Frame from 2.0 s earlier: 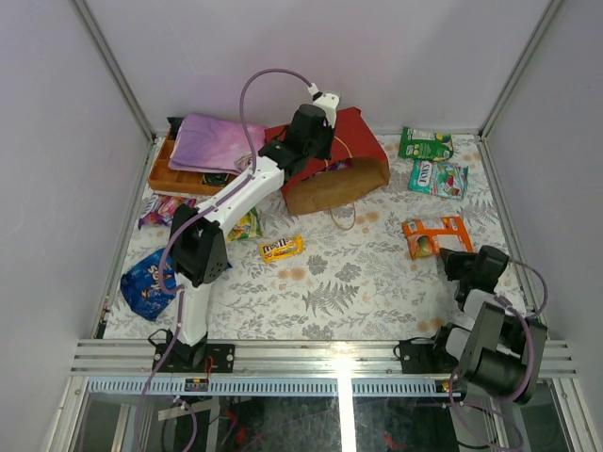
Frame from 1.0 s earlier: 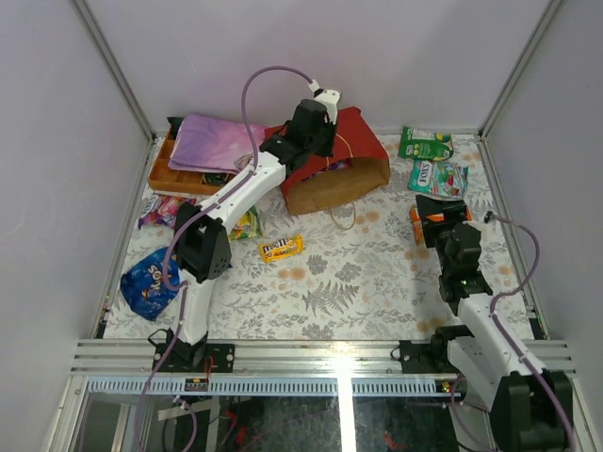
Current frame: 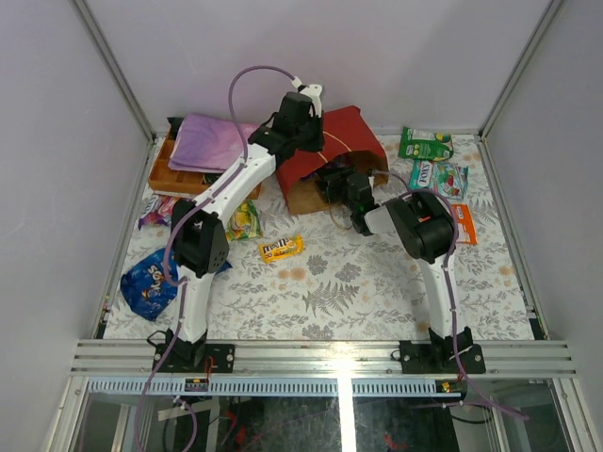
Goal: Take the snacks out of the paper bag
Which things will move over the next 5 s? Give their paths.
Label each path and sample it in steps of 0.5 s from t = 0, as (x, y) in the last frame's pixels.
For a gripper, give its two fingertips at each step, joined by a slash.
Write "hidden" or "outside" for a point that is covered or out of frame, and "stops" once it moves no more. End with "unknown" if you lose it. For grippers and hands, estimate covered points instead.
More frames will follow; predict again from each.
purple and white snack packet: (324, 157) hidden hidden (316, 165) (326, 181) (356, 229) (358, 281) (346, 304) (318, 297) (280, 279) (275, 281)
robot's left gripper: (320, 139)/(320, 139) (319, 140)/(319, 140) (319, 142)/(319, 142) (319, 142)/(319, 142) (315, 141)/(315, 141) (310, 150)/(310, 150) (308, 156)/(308, 156) stops
robot's right gripper: (316, 168)/(316, 180) (311, 160)/(312, 172) (310, 159)/(311, 169) (313, 163)/(313, 163) (329, 176)/(329, 176) (362, 224)/(362, 224) (370, 284)/(370, 284) (362, 295)/(362, 295) (330, 281)/(330, 281) (294, 272)/(294, 273) (306, 231)/(326, 240)

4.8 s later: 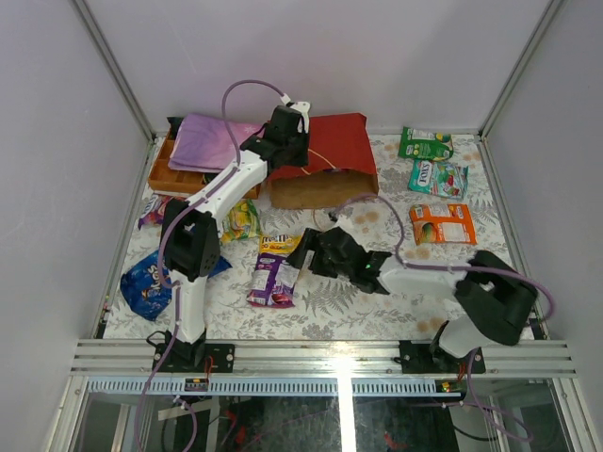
red paper bag: (322, 161) (322, 161) (322, 161) (325, 160) (327, 159) (334, 168) (334, 174) (330, 174) (327, 170) stops
purple Fox's berries candy packet: hidden hidden (322, 158) (321, 159) hidden (334, 178) (328, 189) (341, 229) (349, 271) (345, 283) (347, 285)
robot's left gripper: (304, 157)/(304, 157) (311, 157)/(311, 157) (315, 151)/(315, 151) (321, 154)/(321, 154) (326, 155)/(326, 155) (326, 152)/(326, 152) (326, 151)/(326, 151) (324, 151)/(324, 151) (319, 151)/(319, 151) (315, 158)/(315, 158) (312, 163)/(312, 163)
robot's right gripper: (287, 258)/(311, 264) (323, 212)/(331, 224) (317, 185)/(317, 196) (319, 164)/(320, 179) (319, 167)/(319, 172) (328, 180)/(328, 180) (333, 190)/(333, 190) (350, 221)/(350, 221) (355, 273)/(355, 273) (358, 296)/(358, 296) (363, 294)/(376, 303)

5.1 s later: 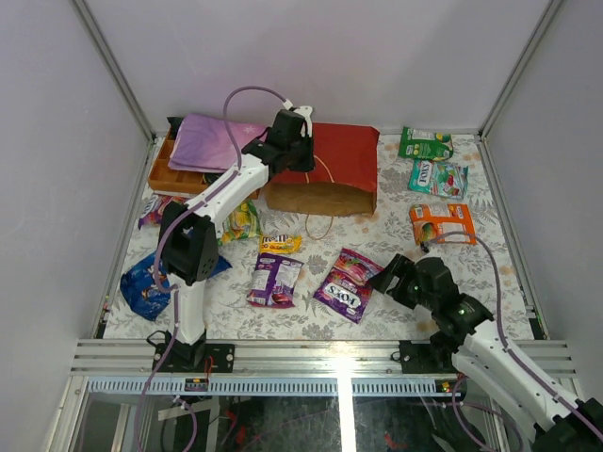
red paper bag: (323, 169) (323, 169) (323, 169) (321, 167) (319, 164) (314, 159) (315, 160) (316, 161) (317, 162) (318, 154) (316, 137)
robot's left gripper: (313, 164)/(313, 164) (314, 165)/(314, 165) (312, 169)/(312, 169) (311, 170)/(311, 170) (311, 171)/(311, 171) (311, 171)/(311, 171) (311, 171)/(311, 171) (312, 170)/(312, 170) (311, 167)/(313, 167) (291, 138)/(321, 139) (227, 119)/(261, 113)
robot's right gripper: (367, 281)/(386, 291) (357, 242)/(374, 248) (331, 237)/(343, 243) (322, 224)/(329, 231) (314, 213)/(323, 223) (294, 212)/(306, 221) (283, 219)/(295, 223) (301, 217)/(309, 218) (312, 222)/(312, 222) (306, 213)/(306, 213) (299, 174)/(299, 174)

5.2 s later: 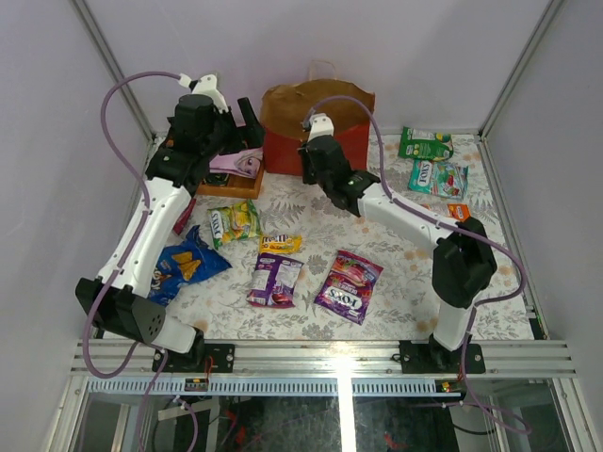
yellow M&M's packet: (280, 244) (280, 244) (280, 244) (280, 244) (280, 244) (280, 244) (280, 244) (280, 244) (279, 243) (321, 216) (342, 208)
robot's left gripper: (230, 135)/(262, 128) (232, 145)/(264, 137) (274, 207)/(304, 203) (277, 260)/(308, 257) (254, 246)/(284, 240) (252, 238)/(282, 233) (250, 246)/(280, 241) (239, 244)/(269, 237) (229, 247)/(258, 237) (229, 233)/(258, 223) (240, 211)/(261, 206)
robot's right gripper: (302, 164)/(308, 163) (296, 141)/(328, 135) (423, 180)/(448, 198) (424, 221)/(442, 244) (420, 224)/(428, 238) (409, 231)/(409, 231) (352, 223)/(364, 231) (302, 245)/(314, 247) (290, 245)/(293, 246) (327, 221)/(327, 221) (353, 202)/(363, 208)

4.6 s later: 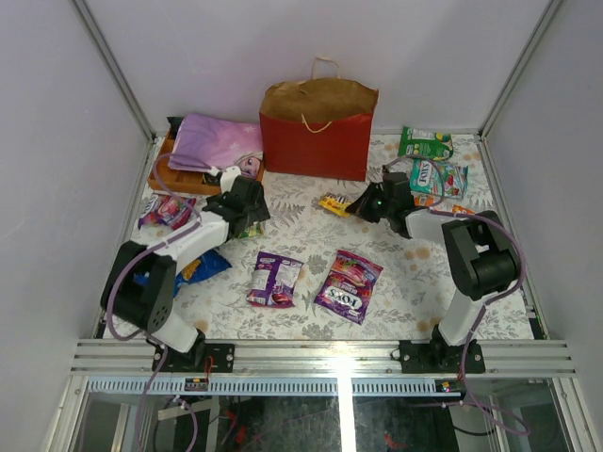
yellow M&M's packet: (337, 205) (344, 208) (345, 209) (343, 208) (342, 209) (356, 201) (365, 196) stops
yellow-green Fox's candy packet: (237, 222) (237, 222) (239, 221) (239, 220) (239, 220) (239, 220) (240, 220) (271, 217) (289, 209) (296, 202) (296, 202)
robot's left gripper: (231, 222)/(259, 212) (243, 213)/(261, 208) (259, 208)/(259, 208) (290, 207)/(290, 207) (257, 206)/(278, 204) (252, 203)/(265, 202) (259, 203)/(259, 203) (288, 206)/(288, 206) (309, 184)/(321, 184) (260, 206)/(294, 202) (259, 284)/(287, 282)
robot's right gripper: (346, 210)/(346, 210) (357, 200)/(368, 207) (357, 200)/(368, 207) (358, 207)/(366, 212) (358, 213)/(364, 219) (365, 211)/(365, 211) (381, 196)/(385, 202) (384, 187)/(388, 193) (352, 232)/(366, 238) (350, 282)/(380, 280) (333, 292)/(365, 289)

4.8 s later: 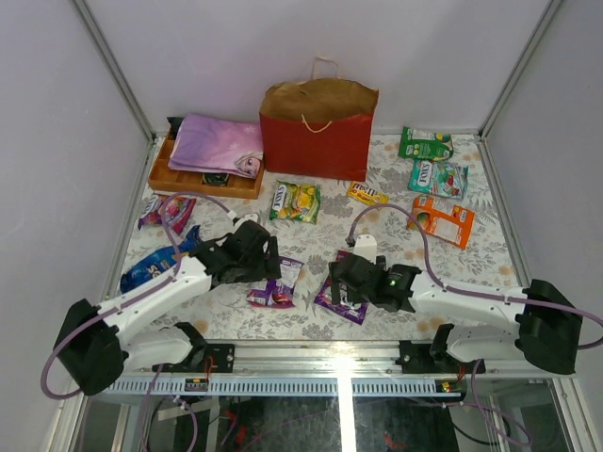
purple and white snack packet: (275, 281) (279, 276) (290, 265) (298, 258) stops
purple Fox's berries candy packet: (348, 287) (350, 278) (356, 266) (361, 262) stops
blue Doritos chip bag: (170, 274) (170, 274) (170, 274) (170, 274) (170, 273) (170, 271) (176, 267) (182, 262) (203, 246) (226, 232) (227, 234)
robot's left gripper: (253, 277)/(281, 274) (261, 306)/(288, 307) (283, 282)/(311, 284) (219, 216)/(247, 201) (190, 235)/(203, 209) (189, 234)/(202, 209) (185, 234)/(200, 209) (187, 241)/(201, 216) (187, 245)/(203, 221) (195, 255)/(208, 230) (205, 233)/(205, 233)
robot's right gripper: (333, 292)/(365, 288) (333, 291)/(364, 289) (346, 266)/(377, 267) (303, 229)/(331, 222) (207, 253)/(220, 246) (202, 261)/(214, 257) (202, 253)/(222, 244) (213, 242)/(234, 228) (240, 224)/(242, 223) (256, 214)/(273, 202) (248, 189)/(248, 189)

